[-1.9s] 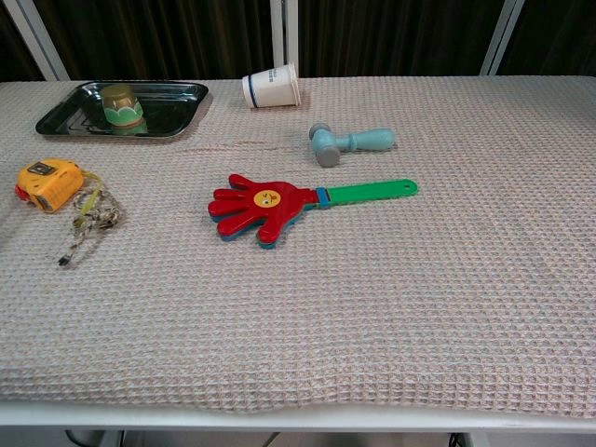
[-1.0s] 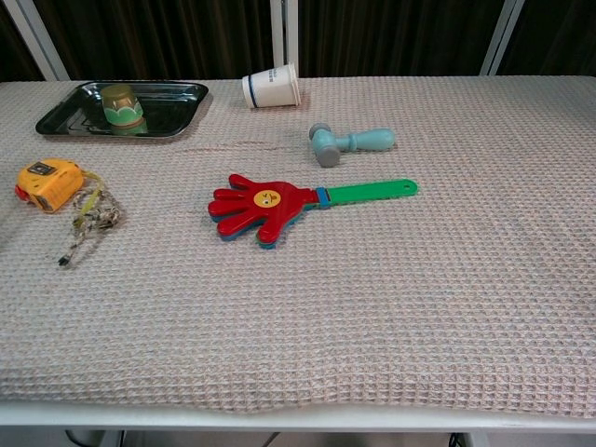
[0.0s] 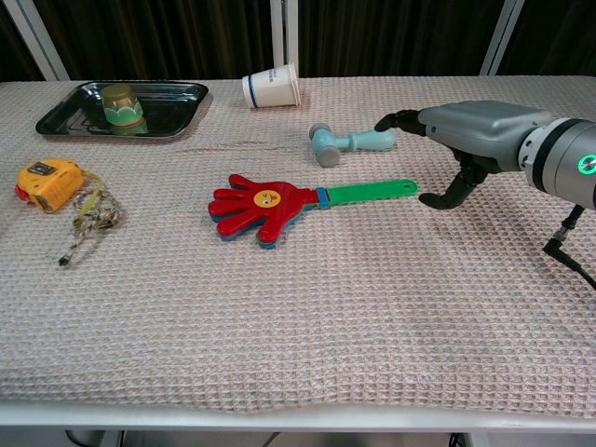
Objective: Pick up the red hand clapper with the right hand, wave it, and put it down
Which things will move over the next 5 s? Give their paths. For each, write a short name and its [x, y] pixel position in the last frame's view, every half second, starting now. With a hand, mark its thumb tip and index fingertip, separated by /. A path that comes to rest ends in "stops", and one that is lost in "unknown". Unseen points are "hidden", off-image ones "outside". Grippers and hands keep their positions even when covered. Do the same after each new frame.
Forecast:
red hand clapper with green handle: [296, 203] [296, 203] [296, 203] [296, 203] [296, 203] [293, 204] [289, 196] [290, 184] [301, 172] [323, 157] [327, 123]
right robot hand: [420, 197]/[376, 129] [368, 205]/[338, 159] [330, 210]/[308, 175] [316, 213]/[300, 182] [307, 209]/[297, 186] [302, 211]/[295, 188] [302, 201]/[291, 179] [304, 189]/[294, 168] [314, 179]/[308, 156] [335, 165]/[333, 142] [338, 136]/[340, 112]

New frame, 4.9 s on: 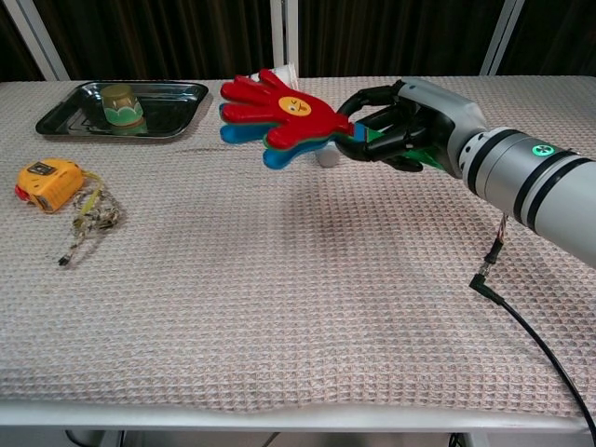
red hand clapper with green handle: [327, 128] [328, 104] [342, 110] [382, 80] [425, 1] [491, 4] [448, 60] [422, 41] [539, 3] [554, 3] [454, 72]
right robot hand: [336, 140]/[339, 116] [346, 121]/[346, 94] [364, 123]/[359, 95] [387, 85]/[380, 67] [390, 11]/[391, 0] outside [449, 96]/[432, 71] [451, 38]/[441, 28] outside outside [426, 110]/[418, 85]

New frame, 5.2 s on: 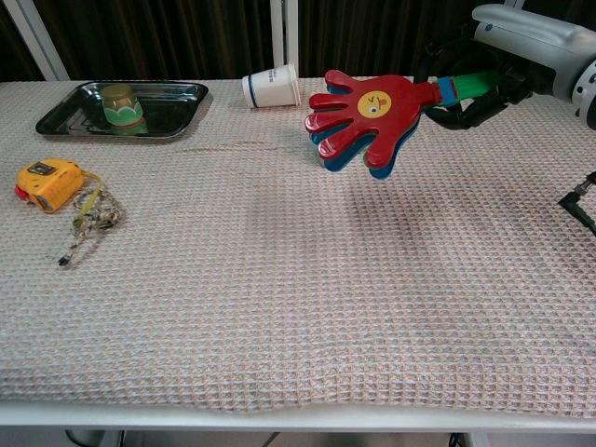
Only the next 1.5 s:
red hand clapper with green handle: [407, 106] [336, 164] [312, 183] [312, 204]
right robot hand: [426, 110]/[418, 85] [350, 177]/[352, 155] [324, 192]/[323, 170] [377, 151]/[387, 62]

